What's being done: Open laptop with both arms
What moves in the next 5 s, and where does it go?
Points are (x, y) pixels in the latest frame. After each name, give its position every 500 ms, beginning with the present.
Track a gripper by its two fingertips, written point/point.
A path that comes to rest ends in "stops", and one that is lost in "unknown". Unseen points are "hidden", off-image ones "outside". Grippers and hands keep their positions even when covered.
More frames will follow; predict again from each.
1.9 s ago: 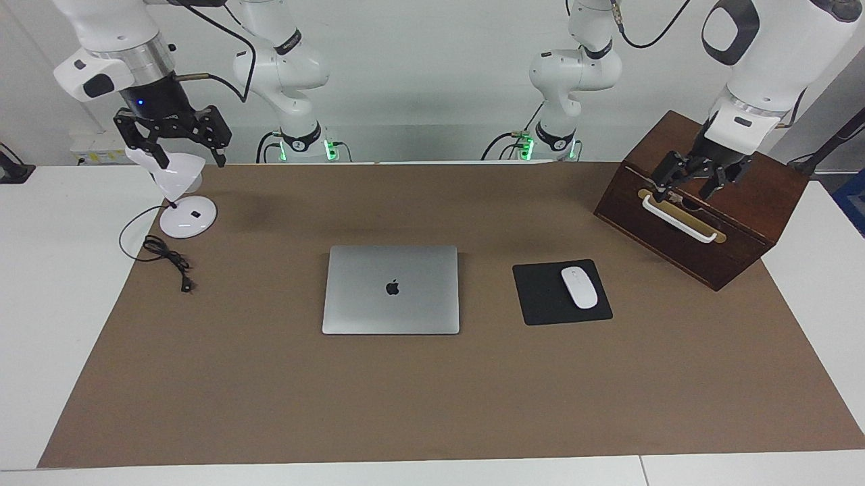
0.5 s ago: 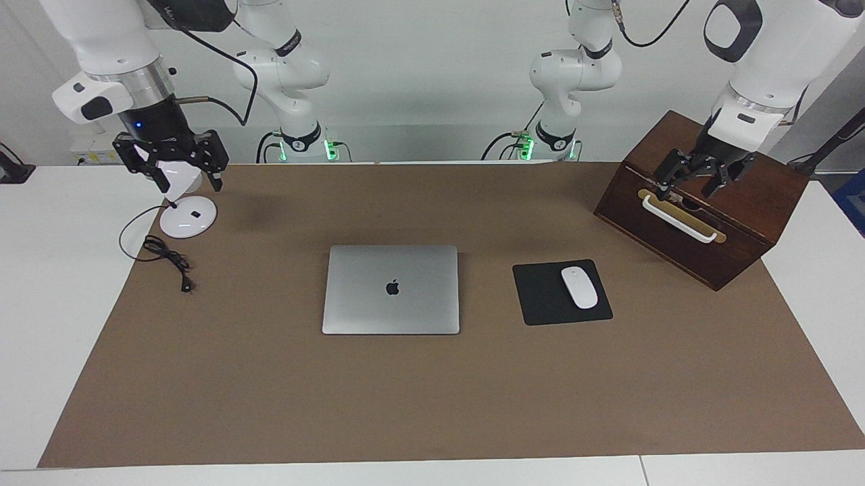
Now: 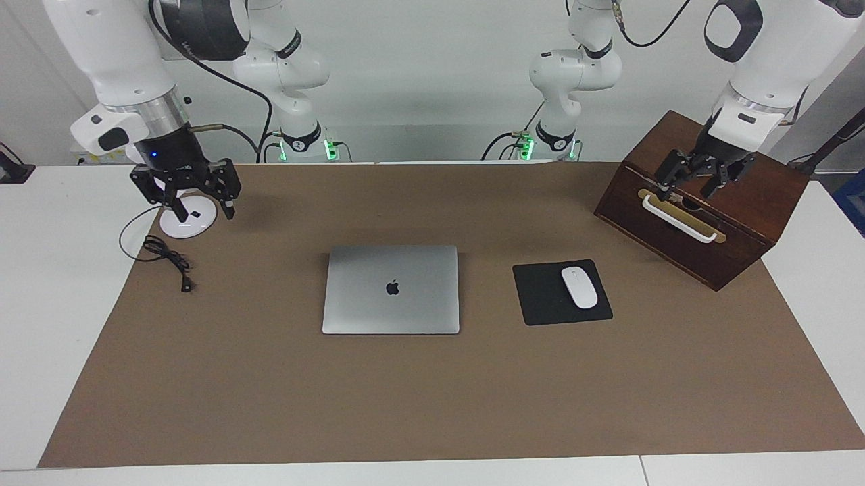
robot's left gripper: (668, 200)/(695, 198) (685, 204)/(685, 204) (699, 218)/(700, 218) (674, 233)/(674, 233) (613, 231)/(613, 231) (563, 223)/(564, 223) (530, 222)/(530, 222) (505, 227)/(505, 227) (478, 234)/(478, 234) (466, 236)/(466, 237) (461, 246)/(461, 246)
robot's right gripper: (201, 230)/(230, 228) (241, 265)/(285, 260) (301, 269)/(337, 266) (359, 244)/(387, 243) (366, 217)/(388, 220) (369, 210)/(391, 216) (366, 225)/(387, 233) stops

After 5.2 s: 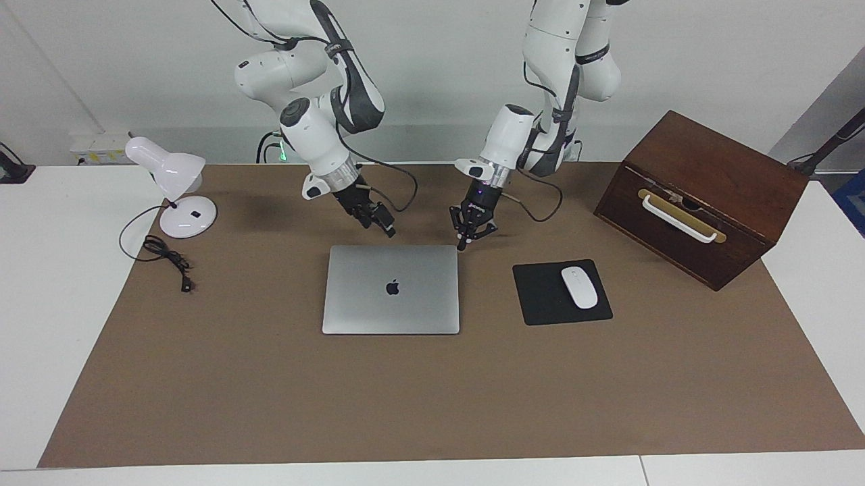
robot's right gripper: (369, 227)/(391, 235) (369, 227)/(391, 235) (369, 232)/(387, 241) (370, 233)/(385, 243) (370, 232)/(385, 243) (369, 235)/(384, 247) (368, 243)/(383, 254) (369, 248)/(384, 259) (371, 249)/(386, 260) (377, 255)/(391, 265) (381, 258)/(396, 266)

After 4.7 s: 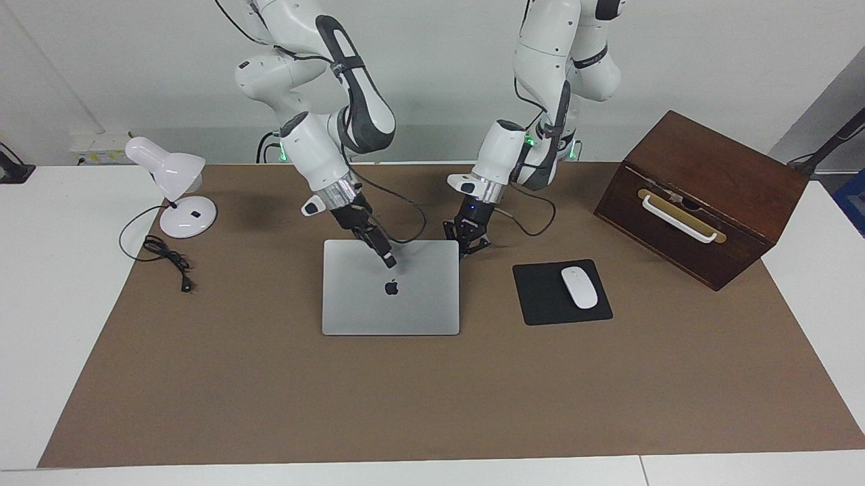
robot's right gripper: (379, 257)/(393, 266) (383, 259)/(397, 267) (379, 269)/(394, 275) (368, 286)/(383, 294) (366, 298)/(380, 306) (363, 307)/(376, 316) (362, 311)/(375, 321) (362, 311)/(376, 322) (364, 304)/(379, 314) (364, 299)/(377, 306) (365, 288)/(374, 290)

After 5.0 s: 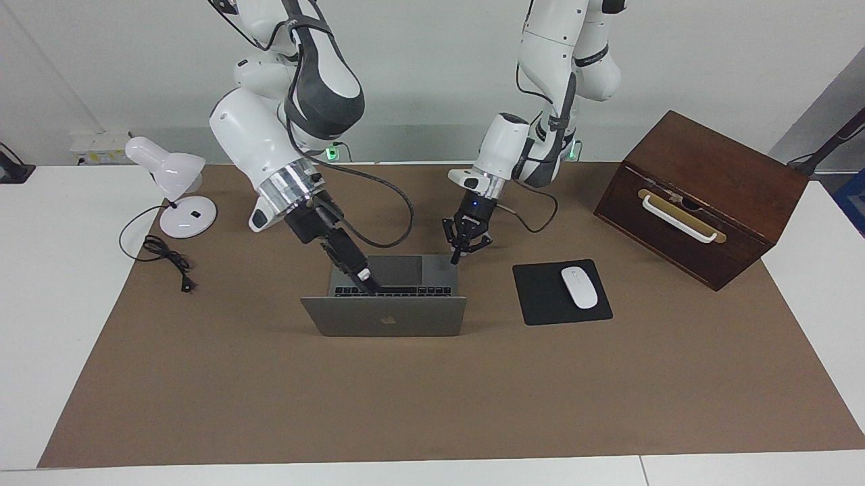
robot's left gripper: (454, 264)/(454, 264) (471, 252)/(471, 253) (494, 240)/(494, 240) (539, 225)/(547, 227) (592, 212)/(631, 218) (648, 199)/(684, 200) (685, 179)/(725, 179) (673, 196)/(713, 196) stops
robot's right gripper: (364, 288)/(374, 291) (351, 276)/(367, 273) (297, 259)/(327, 246) (215, 250)/(264, 241) (192, 197)/(243, 193) (186, 182)/(236, 182) (172, 187)/(222, 188) (166, 189)/(218, 188) (149, 174)/(201, 175) (151, 169)/(202, 170) (164, 165)/(214, 165)

